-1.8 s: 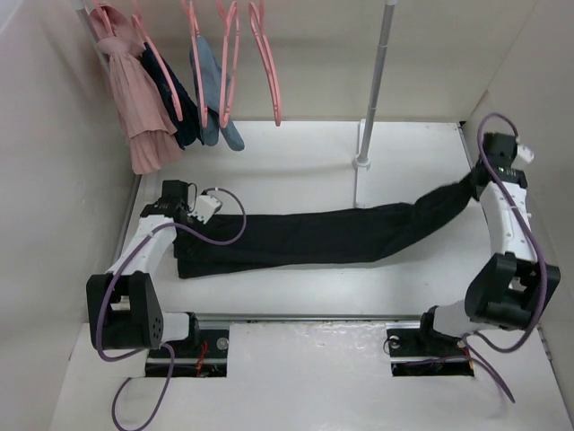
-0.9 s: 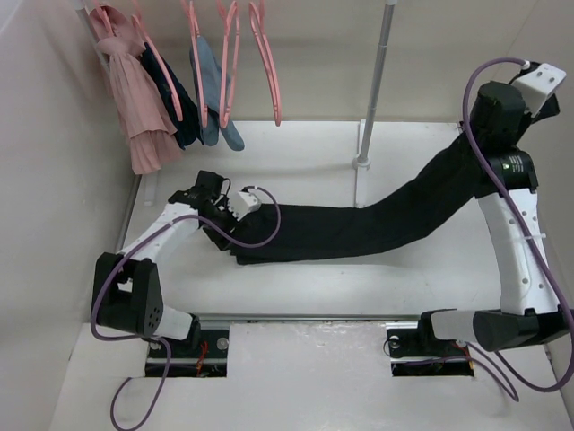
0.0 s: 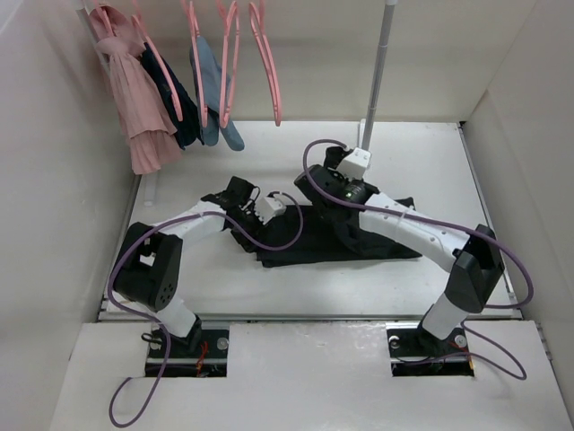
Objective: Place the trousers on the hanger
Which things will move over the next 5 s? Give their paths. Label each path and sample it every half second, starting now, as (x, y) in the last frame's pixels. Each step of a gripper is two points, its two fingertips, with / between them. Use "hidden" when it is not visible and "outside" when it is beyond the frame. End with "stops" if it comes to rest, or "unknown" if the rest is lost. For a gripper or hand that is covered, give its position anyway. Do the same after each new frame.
black trousers: (336, 230) (332, 232) (337, 231) (338, 231) (338, 233) (338, 233) (338, 233) (336, 233) (328, 240) (325, 241) (323, 242)
robot's left gripper: (251, 238)/(259, 249) (231, 219)/(242, 231) (218, 218)/(229, 227) (246, 231)/(255, 244) (281, 219)/(286, 236) (283, 223)/(284, 236) (279, 236)/(279, 239) (281, 216)/(282, 218) (264, 260)/(265, 267) (249, 241)/(254, 262) (252, 222)/(271, 238)
robot's right gripper: (337, 190)/(340, 192) (303, 203)/(307, 204) (261, 253)/(279, 241) (313, 224)/(334, 219) (376, 194)/(402, 202) (381, 196)/(407, 203) (379, 198)/(405, 205) (384, 202)/(410, 211) (389, 217)/(414, 231) (379, 216)/(406, 226) (368, 235)/(387, 242)

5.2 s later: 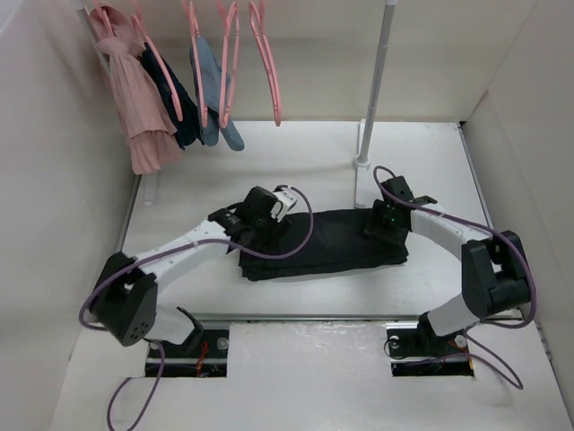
pink hanger: (266, 58) (266, 58) (266, 58) (267, 56) (264, 54) (277, 59) (307, 103) (312, 177) (317, 211) (316, 215) (313, 221)
robot's left gripper: (254, 226)/(272, 241) (246, 223)/(261, 237) (251, 210)/(269, 225) (242, 209)/(261, 223) (234, 205)/(254, 218) (234, 182)/(256, 196) (247, 175)/(274, 193) (281, 152)/(310, 165) (291, 181)/(319, 184) (302, 194)/(309, 195) (291, 197)/(293, 197)
robot's right gripper: (367, 237)/(386, 244) (362, 212)/(390, 218) (312, 81)/(346, 74) (256, 85)/(281, 80) (268, 71)/(269, 71) (279, 85)/(280, 85) (319, 120)/(320, 120) (324, 216)/(325, 216) (320, 254)/(320, 254) (318, 254)/(319, 254) (308, 264)/(338, 255)

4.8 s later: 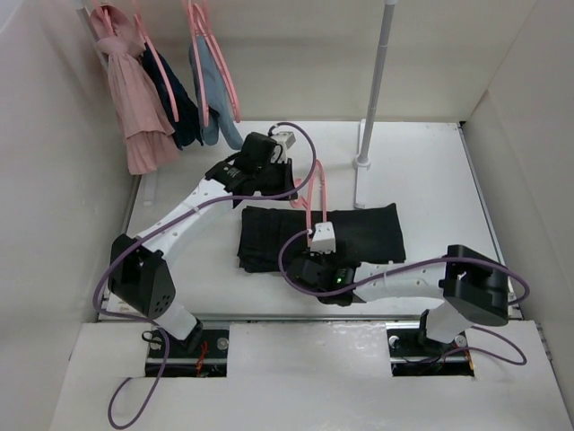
black trousers: (320, 239) (320, 241) (319, 241) (312, 239) (289, 237) (284, 237) (288, 237) (290, 237) (287, 237) (273, 238) (260, 238)
pink hanger: (314, 220) (312, 223) (312, 223) (309, 223) (303, 226) (303, 222) (306, 224) (310, 224) (310, 224) (304, 223) (299, 222)
robot's left gripper: (296, 196)/(298, 196) (288, 198)/(290, 198) (288, 198)/(290, 198) (287, 197)/(290, 197) (279, 204)/(281, 204) (284, 197)/(286, 197) (288, 197)/(290, 198) (291, 197)/(293, 198) (293, 197)/(295, 197) (300, 192)/(303, 193) (302, 192)/(305, 193)
robot's right gripper: (306, 261)/(332, 257) (356, 193)/(385, 201) (380, 231)/(404, 244) (363, 222)/(363, 223) (298, 218)/(299, 218) (293, 221)/(293, 221) (298, 222)/(309, 221) (334, 220)/(339, 220) (328, 240)/(328, 240) (290, 232)/(290, 232) (315, 238)/(329, 238)

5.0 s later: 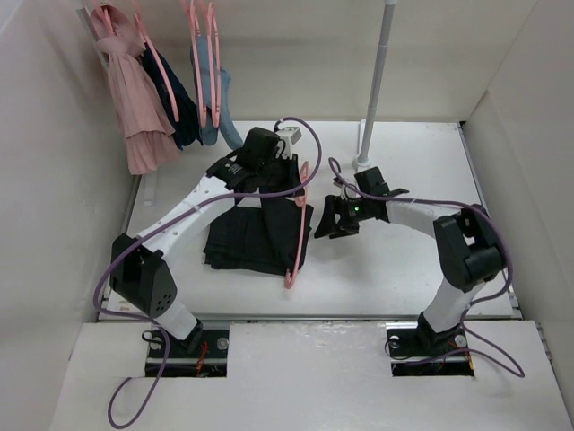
black trousers: (260, 238) (258, 237) (261, 235) (268, 239) (270, 240) (276, 235) (279, 232) (281, 232) (276, 230) (268, 231) (285, 229)
pink hanger: (299, 222) (301, 221) (308, 220) (318, 214) (321, 215) (323, 210) (320, 207) (319, 207) (322, 209) (318, 211) (328, 201)
robot's left gripper: (302, 192)/(305, 193) (305, 189)/(308, 190) (296, 183)/(315, 196) (289, 208)/(297, 239) (296, 230)/(297, 238) (265, 241)/(266, 243) (254, 217)/(261, 252) (298, 208)/(300, 243) (280, 232)/(280, 234) (269, 219)/(270, 222) (236, 254)/(238, 283)
robot's right gripper: (314, 236)/(328, 237) (290, 248)/(303, 246) (305, 244)/(306, 244) (318, 240)/(319, 240) (321, 242)/(322, 243) (326, 240)/(326, 241) (316, 234)/(317, 234) (317, 235)/(318, 235) (328, 236)/(329, 236) (323, 236)/(324, 237) (327, 231)/(328, 231)

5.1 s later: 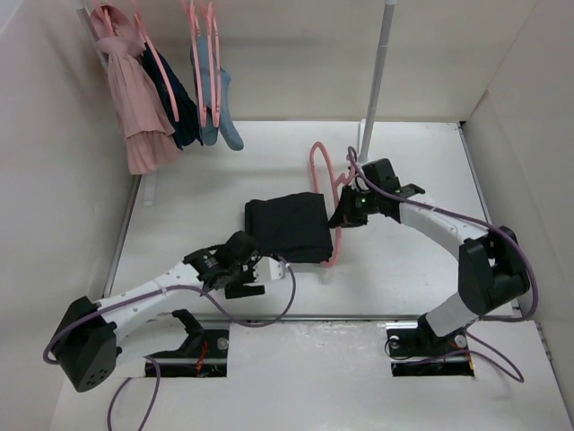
black trousers: (289, 228) (294, 208) (319, 198) (308, 196) (310, 180) (283, 188) (282, 188) (274, 182) (269, 160) (269, 145) (270, 130)
pink hanger: (330, 199) (323, 160) (332, 150) (325, 147) (319, 134) (288, 136) (290, 133) (285, 124) (276, 104) (270, 87) (267, 86)
robot's left gripper: (237, 254)/(240, 284) (296, 177)/(308, 217) (324, 198)/(338, 227) (325, 200)/(340, 219) (310, 206)/(314, 208) (289, 189)/(292, 189) (293, 182)/(297, 182) (292, 174)/(295, 173) (287, 156)/(290, 156) (287, 144)/(290, 143) (285, 141)/(287, 141)
robot's right gripper: (327, 225)/(328, 226) (321, 188)/(322, 188) (323, 178)/(325, 178) (318, 177)/(319, 178) (300, 170)/(301, 171) (309, 177)/(333, 170) (283, 212)/(309, 193) (284, 185)/(284, 185) (279, 166)/(279, 166) (279, 151)/(279, 151) (279, 132)/(279, 132)

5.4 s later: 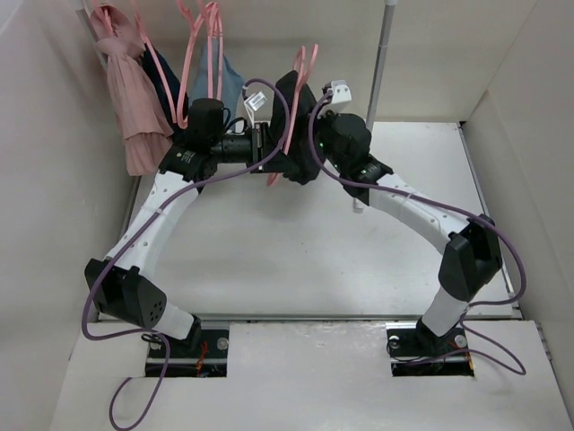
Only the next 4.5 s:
black trousers: (294, 128) (282, 144) (291, 143) (295, 113) (281, 94) (273, 94) (272, 96) stops
pink hanger: (291, 111) (291, 115) (290, 94) (287, 74) (278, 59) (271, 57) (268, 53) (265, 54) (263, 59) (261, 59)
robot's left gripper: (296, 168)/(298, 168) (295, 166)/(297, 166) (295, 146)/(296, 144) (294, 121)/(293, 119) (296, 98)/(297, 97) (289, 93)/(293, 90) (265, 95)/(288, 97) (217, 140)/(252, 150) (210, 205)/(242, 220) (205, 213)/(237, 225)
robot's right gripper: (294, 116)/(294, 116) (288, 143)/(288, 143) (290, 148)/(314, 139) (328, 156)/(354, 149) (329, 160)/(355, 153) (331, 165)/(358, 158) (331, 170)/(358, 162) (339, 172)/(370, 166) (357, 186)/(387, 186) (381, 189)/(410, 196)

